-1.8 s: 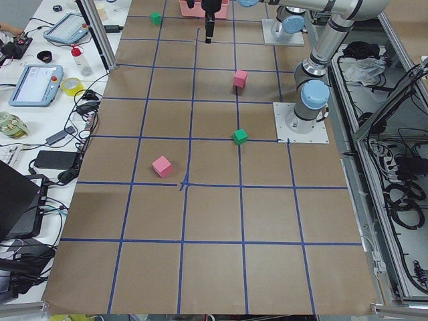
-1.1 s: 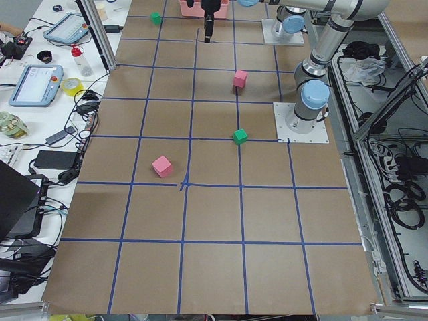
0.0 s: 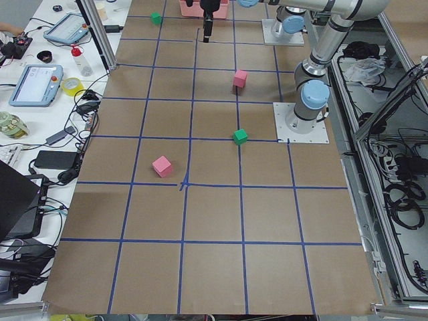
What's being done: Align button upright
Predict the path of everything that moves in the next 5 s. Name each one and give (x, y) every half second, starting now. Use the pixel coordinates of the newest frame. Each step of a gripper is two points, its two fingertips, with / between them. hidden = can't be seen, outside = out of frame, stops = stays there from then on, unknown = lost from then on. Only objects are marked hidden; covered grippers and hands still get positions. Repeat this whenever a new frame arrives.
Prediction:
robot's right gripper: outside outside outside outside outside outside outside (206, 2)/outside (207, 4)/outside (207, 3)/outside outside

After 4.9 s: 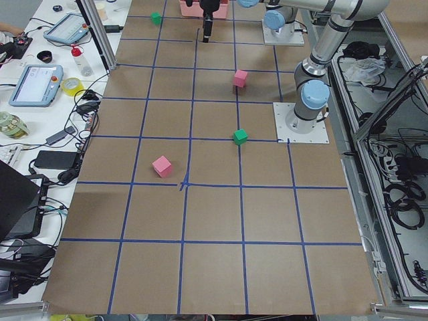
yellow-capped push button: hidden hidden hidden (196, 11) (193, 29) (190, 49) (186, 60) (184, 61) (184, 63) (184, 67) (184, 70)
robot's right gripper: outside outside outside (203, 2)/outside (196, 36)/(195, 33) (190, 53)/(188, 50) (187, 63)/(185, 61) (186, 62)/(185, 59) (182, 62)/(183, 58) (184, 69)/(183, 65) (183, 70)/(183, 66)

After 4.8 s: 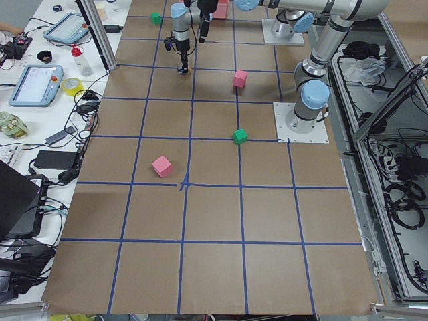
robot's left gripper: (201, 43)/(201, 30) (202, 44)/(202, 31) (202, 45)/(202, 32) (196, 51)/(196, 38) (189, 63)/(190, 50) (190, 71)/(189, 59) (187, 70)/(184, 58) (185, 72)/(182, 60) (184, 74)/(182, 62) (184, 75)/(182, 65) (187, 75)/(185, 66)
robot's right gripper: (184, 70)/(184, 66) (182, 71)/(182, 67) (182, 70)/(182, 64) (183, 58)/(182, 50) (189, 32)/(188, 24) (204, 7)/outside (208, 0)/outside outside outside outside outside

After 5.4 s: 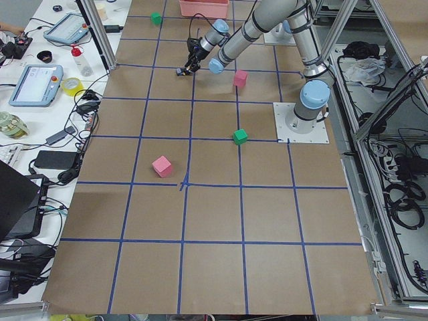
yellow-capped push button: (183, 72) (183, 69) (183, 67) (184, 66) (185, 65) (189, 63) stops
robot's left gripper: (187, 75)/(186, 68) (187, 74)/(186, 70) (186, 70)/(185, 65) (186, 69)/(185, 65) (191, 65)/(187, 60) (196, 59)/(191, 56) (197, 60)/(192, 57) (198, 61)/(187, 53) (196, 58)/(187, 47) (201, 43)/(202, 30) (204, 40)/(208, 27)

